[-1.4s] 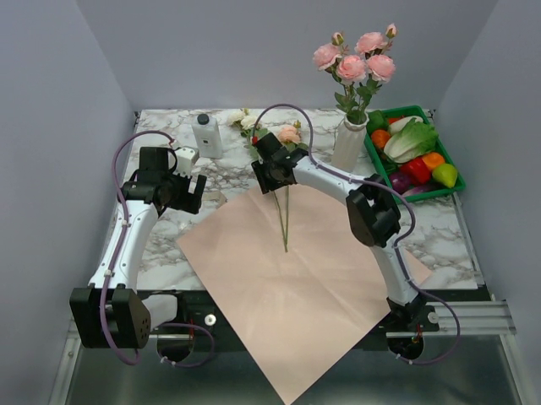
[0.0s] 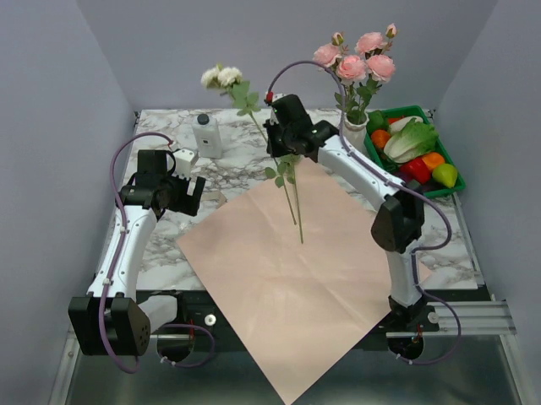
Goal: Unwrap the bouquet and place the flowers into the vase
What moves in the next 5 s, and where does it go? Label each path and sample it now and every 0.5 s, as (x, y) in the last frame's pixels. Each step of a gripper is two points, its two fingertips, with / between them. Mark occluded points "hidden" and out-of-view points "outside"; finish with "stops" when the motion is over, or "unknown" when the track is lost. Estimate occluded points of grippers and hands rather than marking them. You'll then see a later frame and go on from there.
white rose stem: (249, 128) (327, 51) (374, 35) (387, 37) (375, 47) (357, 61) (365, 61) stops
robot's right gripper: (269, 152)/(269, 152) (315, 72)/(315, 72) (389, 38)/(389, 38) (385, 41)/(385, 41) (372, 64)/(372, 64) (353, 91)/(373, 91) (323, 131)/(347, 126) (293, 169)/(314, 166) (288, 184)/(302, 182) (291, 194)/(297, 193) (293, 193)/(293, 193)

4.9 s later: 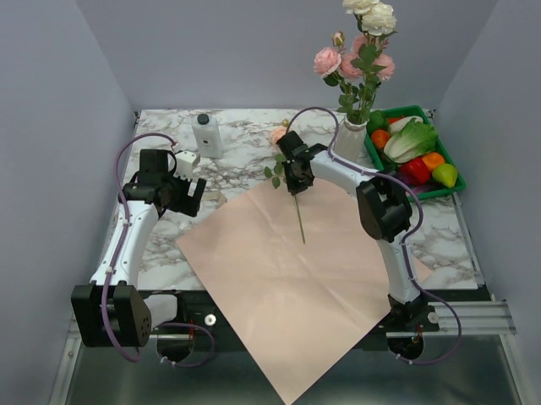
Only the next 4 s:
peach rose stem: (287, 169) (297, 102) (319, 59) (350, 52) (379, 48) (376, 80) (373, 103) stops
robot's right gripper: (294, 193)/(294, 193) (293, 158)/(293, 158) (349, 66)/(349, 66) (382, 46)/(382, 46) (371, 67)/(371, 67) (362, 88)/(372, 88) (357, 110)/(388, 108) (346, 160)/(375, 159) (341, 180)/(368, 176)

